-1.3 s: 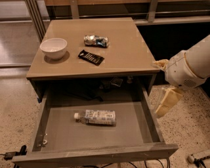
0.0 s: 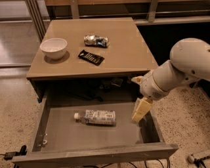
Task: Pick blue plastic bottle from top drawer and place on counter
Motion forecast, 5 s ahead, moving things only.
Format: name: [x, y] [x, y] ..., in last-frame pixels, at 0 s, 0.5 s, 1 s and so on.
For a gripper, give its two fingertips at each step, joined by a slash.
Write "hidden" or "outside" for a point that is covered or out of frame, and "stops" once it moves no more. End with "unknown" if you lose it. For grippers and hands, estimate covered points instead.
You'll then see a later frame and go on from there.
clear plastic bottle with blue-white label: [96, 117] [96, 117] [96, 117] [96, 117] [96, 117] [96, 117] [96, 117] [96, 117] [96, 117] [97, 115] [102, 110]
white robot gripper with yellow fingers: [132, 80]/[133, 122] [127, 84]/[128, 125] [117, 88]/[120, 130] [110, 92]/[113, 133] [108, 97]/[109, 136] [108, 101]/[107, 136] [107, 102]/[105, 135] [106, 108]/[103, 127] [105, 110]/[103, 126] [107, 108]/[105, 124] [113, 102]/[112, 119]

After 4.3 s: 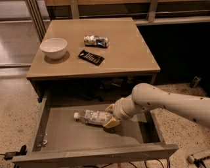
clear plastic bottle with blue-white label: [96, 117] [101, 112] [106, 106] [112, 96] [121, 73] [129, 50] [130, 44] [128, 40] [130, 38] [130, 41] [129, 47]
white robot gripper with yellow fingers: [105, 110]/[103, 126] [111, 104]/[110, 121] [117, 98]/[117, 115] [123, 88]/[123, 106] [133, 64]/[133, 83] [141, 42]/[141, 62] [142, 36]/[142, 56] [140, 33]/[139, 52] [141, 32]/[139, 48] [142, 36]/[138, 50] [142, 41]/[137, 55]

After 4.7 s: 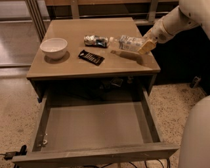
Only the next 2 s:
clear plastic bottle with blue-white label: [130, 44] [129, 49] [128, 51] [129, 50] [130, 49]
white robot gripper with yellow fingers: [142, 38]/[138, 52] [141, 42]/[137, 57] [141, 44]/[136, 58] [142, 42]/[136, 60] [145, 36]/[137, 66]

